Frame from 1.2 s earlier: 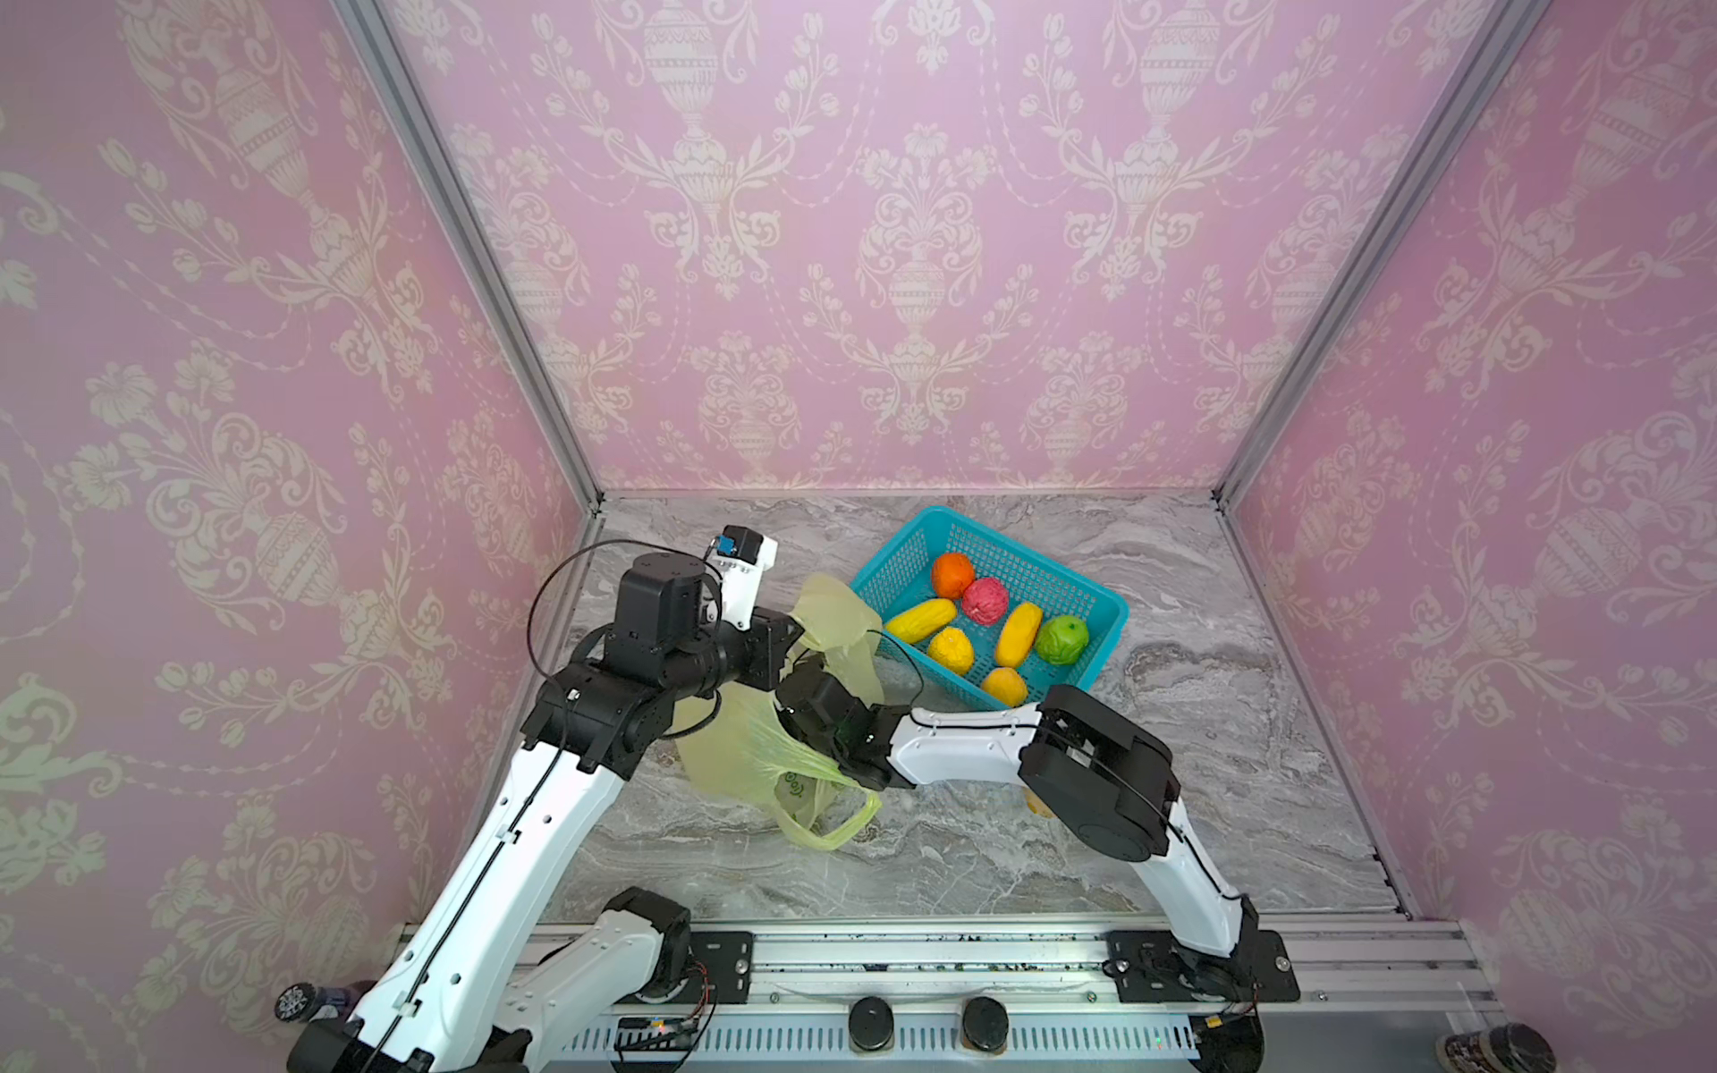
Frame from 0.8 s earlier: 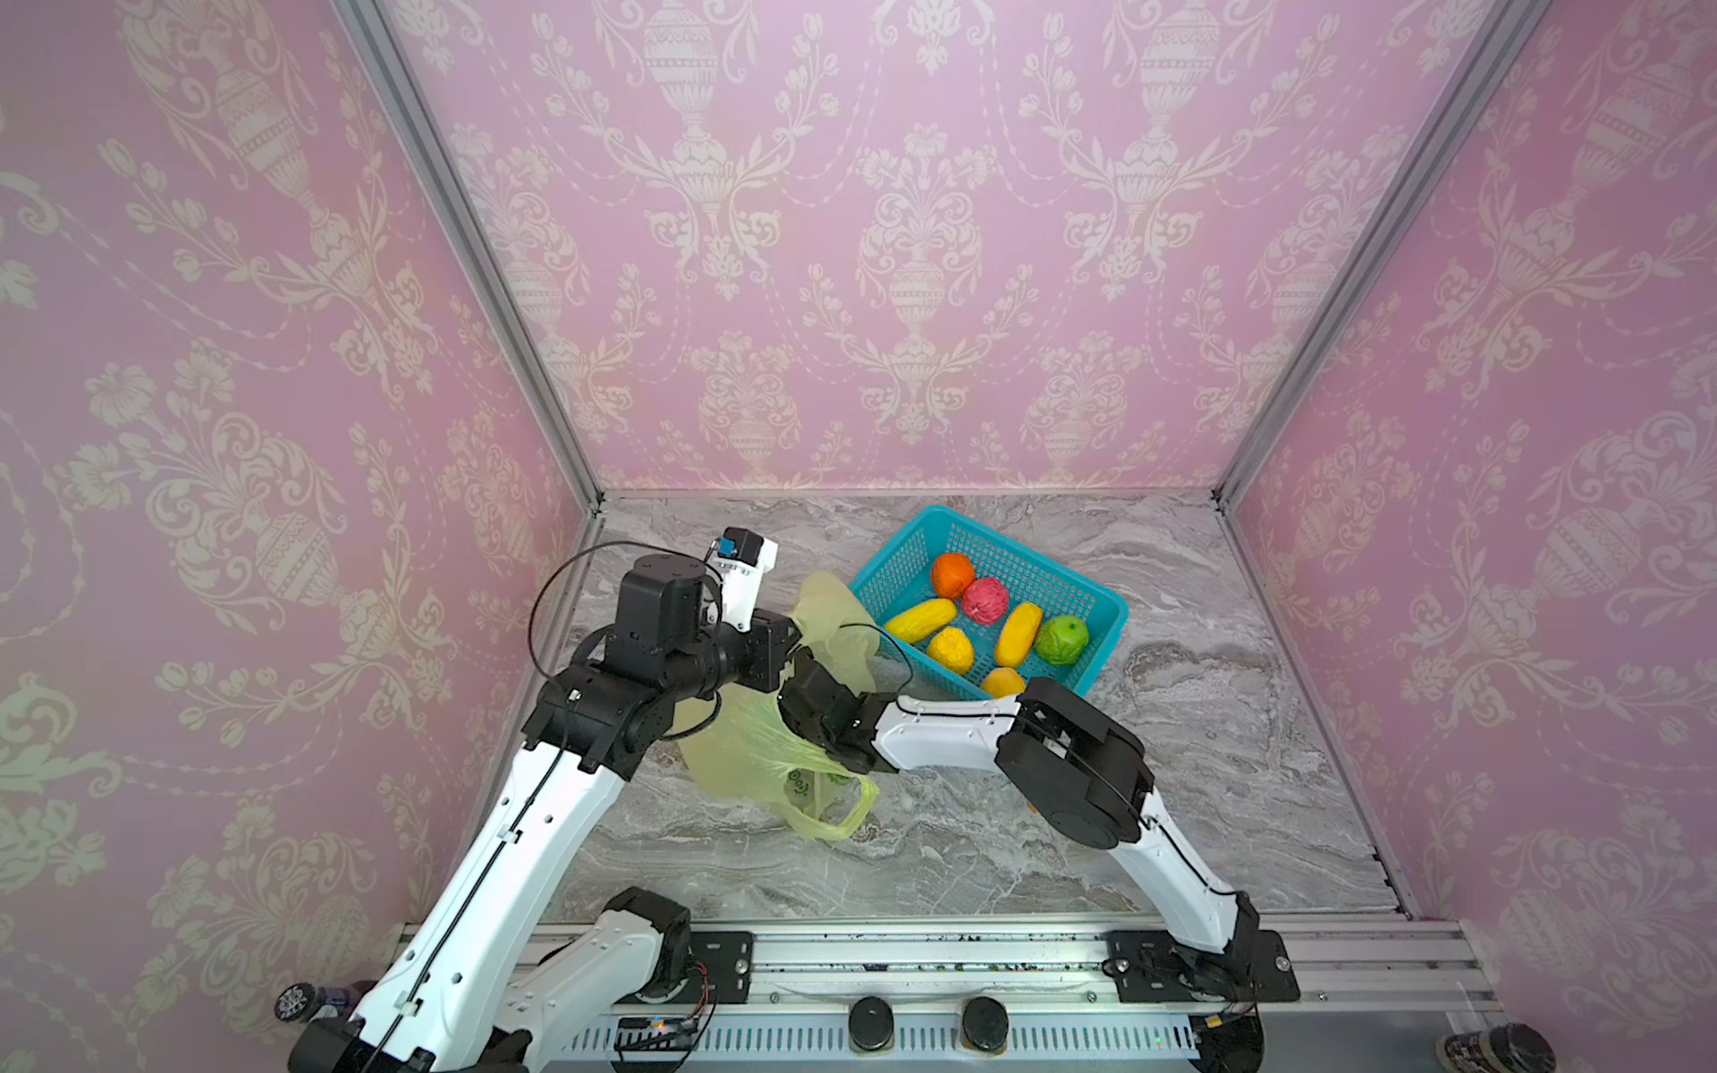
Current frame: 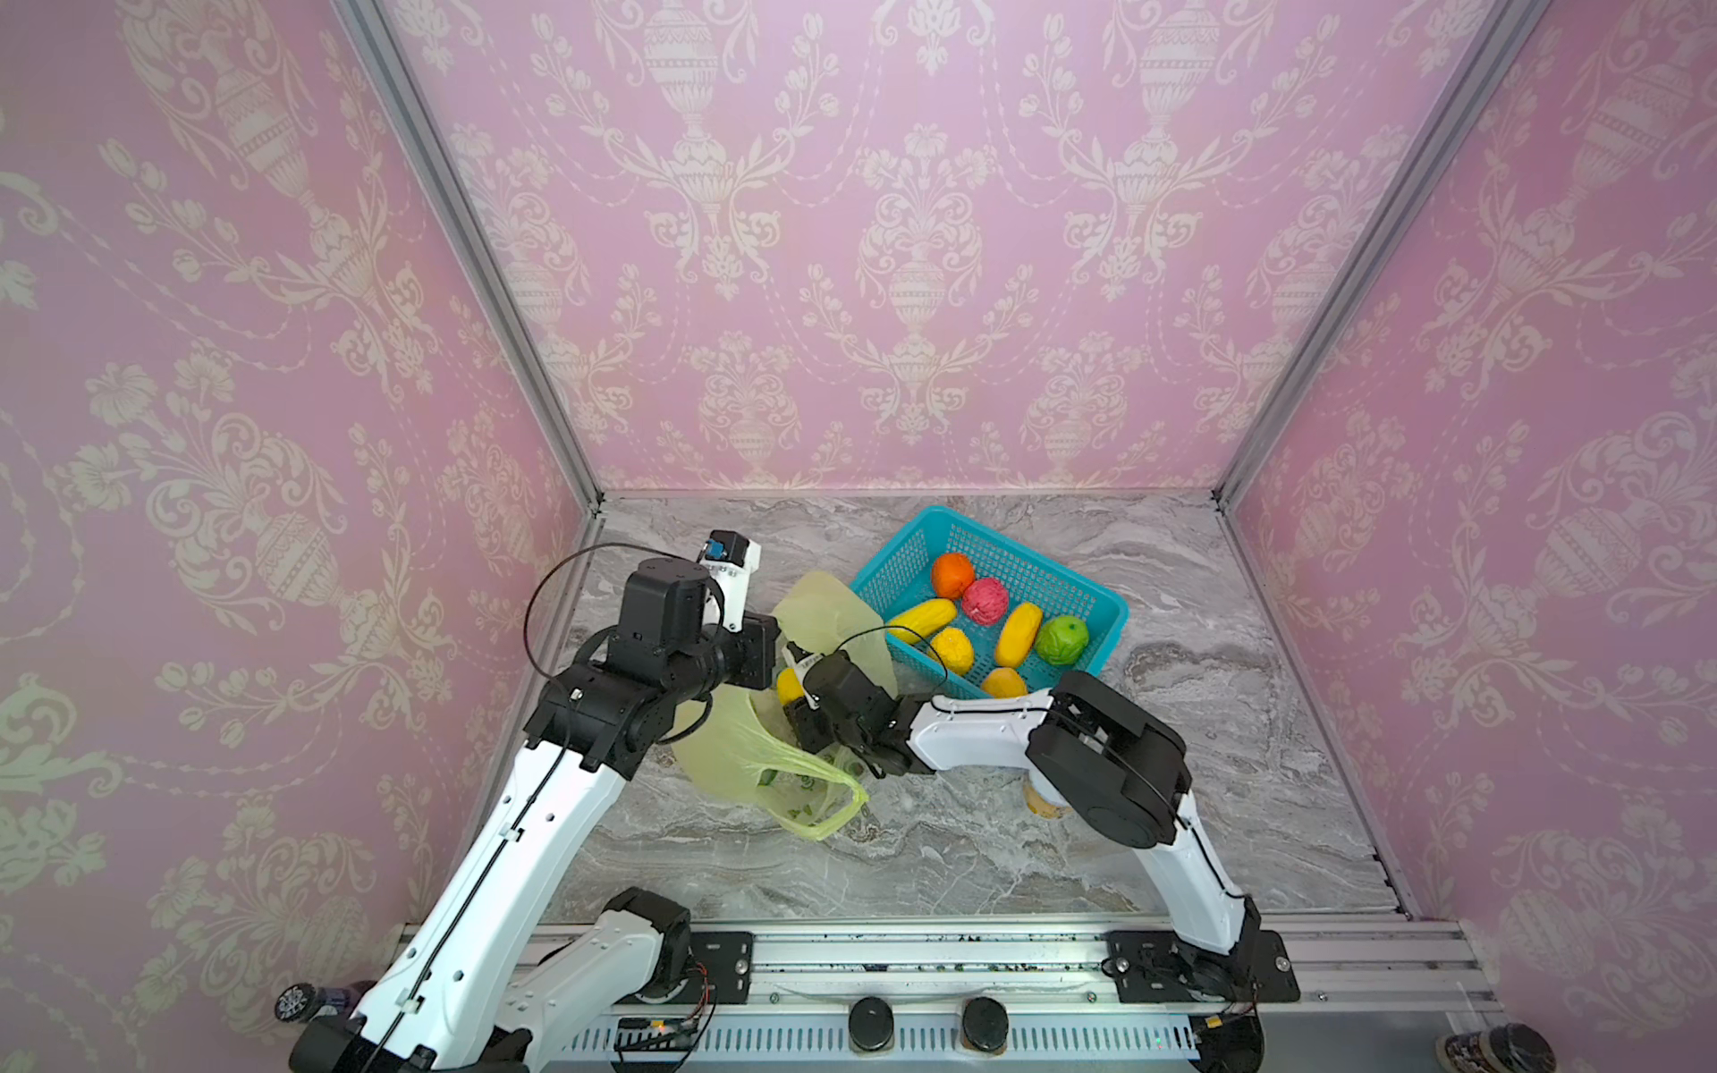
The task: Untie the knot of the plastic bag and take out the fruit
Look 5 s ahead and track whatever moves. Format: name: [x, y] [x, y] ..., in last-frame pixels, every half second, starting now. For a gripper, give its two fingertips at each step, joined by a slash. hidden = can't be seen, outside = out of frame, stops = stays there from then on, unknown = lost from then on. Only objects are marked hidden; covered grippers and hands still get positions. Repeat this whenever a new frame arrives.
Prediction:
yellow-green plastic bag: [778, 711] [762, 700] [762, 711] [765, 700] [724, 617] [735, 579] [746, 559] stops
yellow mango-like fruit: [794, 695] [799, 714] [842, 705] [920, 689] [1030, 598] hidden [1025, 587] stops
robot's left gripper: [777, 626]/[779, 627] [744, 624]/[746, 624] [728, 622]/[730, 622] [722, 622]/[724, 622] [688, 485]/[690, 485] [712, 489]/[713, 488] [695, 498]/[731, 473] [584, 539]/[656, 498] [570, 643]/[642, 601] [585, 701]/[651, 671] [614, 673]/[680, 650]
robot's right gripper: [785, 709]/[804, 698] [787, 738]/[801, 719] [824, 728]/[838, 705] [891, 706]/[906, 682] [1006, 609]/[1027, 606] [1012, 593]/[1031, 593] [1004, 593]/[1041, 592] [1009, 598]/[1067, 597] [1070, 570]/[1139, 581] [1179, 629]/[1250, 661] [1148, 652]/[1212, 676]

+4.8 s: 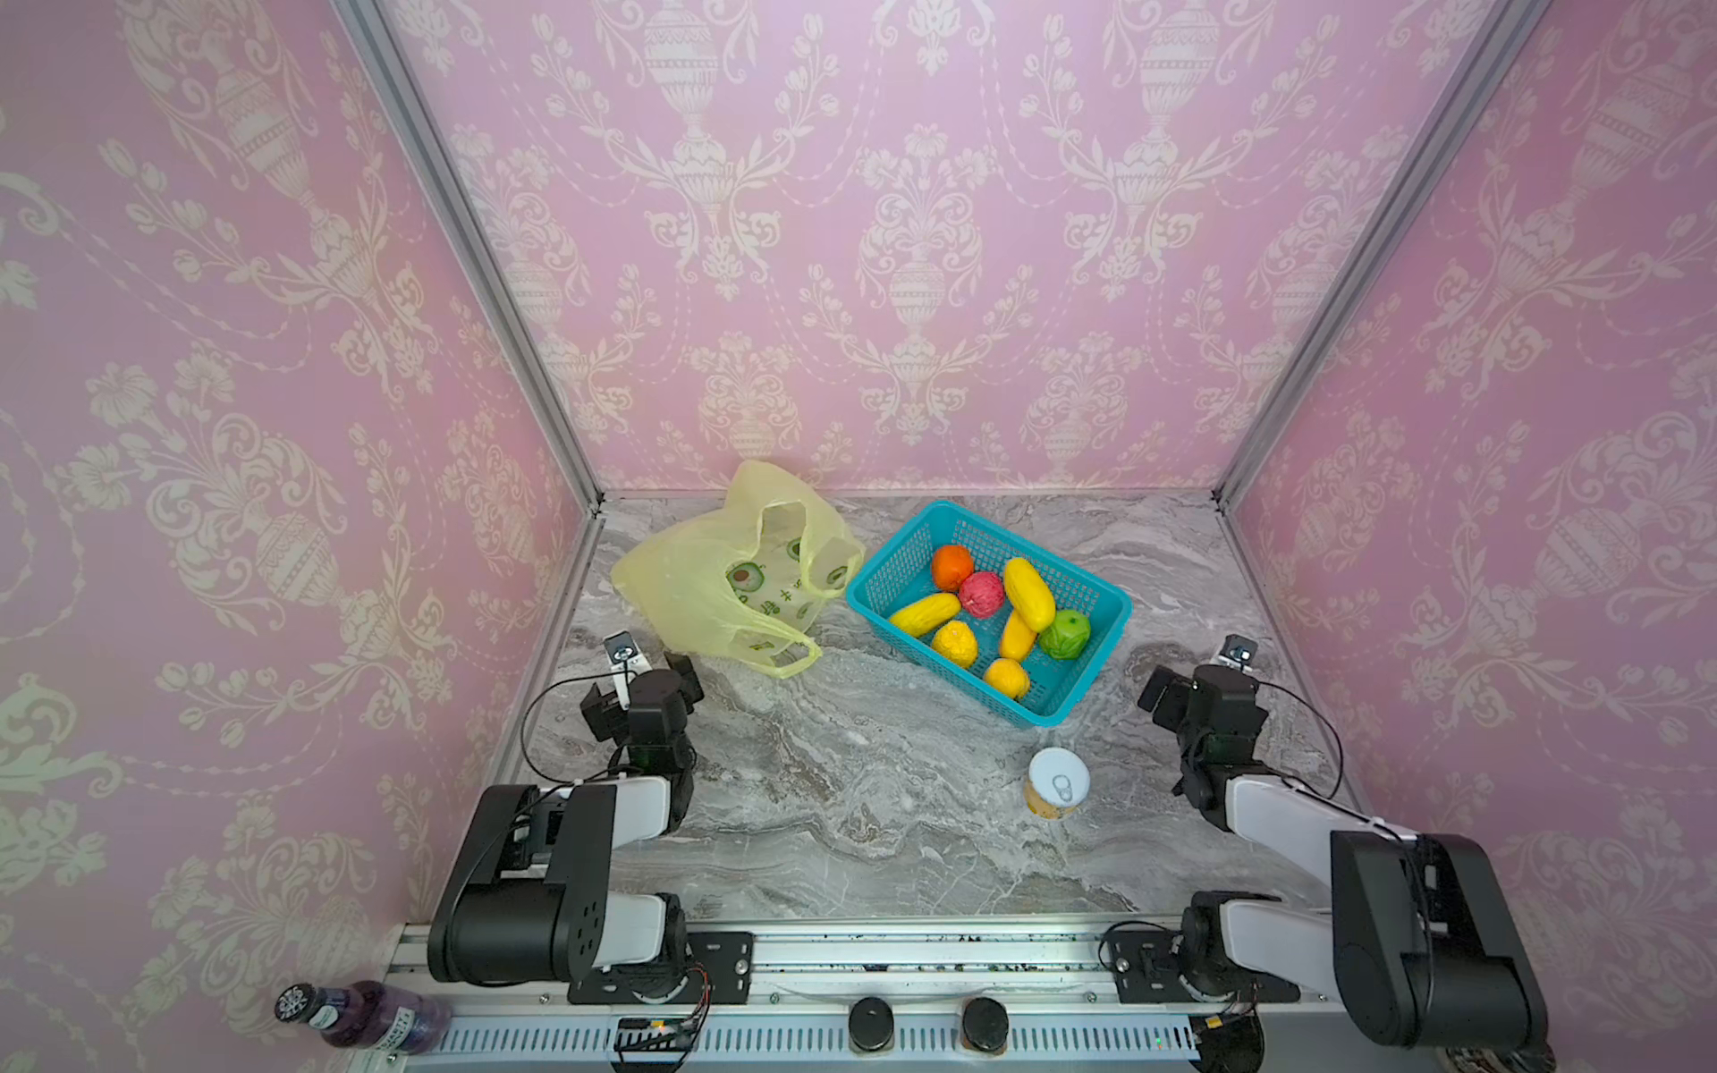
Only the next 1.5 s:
robot's left gripper: [598, 686]/[664, 656] [636, 652]/[702, 637] [650, 645]/[715, 636] [656, 643]/[722, 637]
robot's right gripper: [1163, 670]/[1230, 698] [1146, 642]/[1209, 665] [1123, 643]/[1186, 655] [1121, 641]/[1184, 652]

